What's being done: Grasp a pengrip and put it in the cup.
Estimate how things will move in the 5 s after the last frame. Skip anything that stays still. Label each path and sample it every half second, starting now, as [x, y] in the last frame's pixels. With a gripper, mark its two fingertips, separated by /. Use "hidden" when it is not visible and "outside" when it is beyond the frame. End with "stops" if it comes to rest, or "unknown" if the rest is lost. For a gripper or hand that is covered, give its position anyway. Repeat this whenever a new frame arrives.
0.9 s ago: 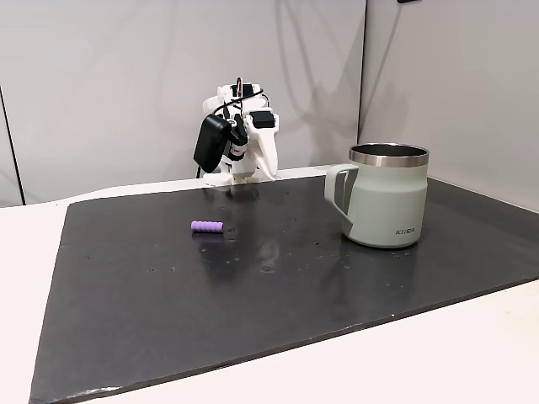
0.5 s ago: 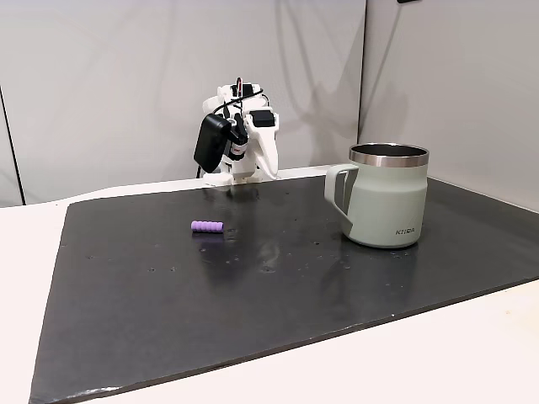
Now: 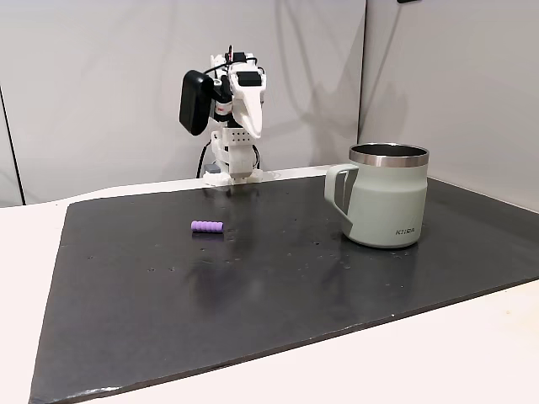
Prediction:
purple pen grip: [207, 226] [207, 226] [207, 226] [207, 226] [207, 226] [207, 227] [207, 227] [206, 228] [202, 212] [243, 142] [339, 93]
white robot gripper: [258, 136]/[256, 137] [206, 128]/[208, 130] [196, 150]/[200, 157] [206, 176]/[207, 181] [211, 201]/[213, 202] [209, 222]/[211, 218] [203, 231]/[206, 224] [201, 232]/[203, 227] [196, 215]/[199, 211] [238, 143]/[237, 144] [337, 93]/[331, 96]

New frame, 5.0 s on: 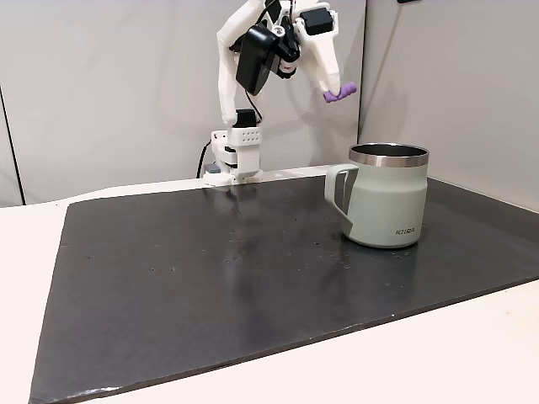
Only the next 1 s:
purple pen grip: [339, 93] [376, 100] hidden
white robot gripper: [337, 93]/[331, 96] [371, 103]/[365, 105] [385, 101]/[378, 110]

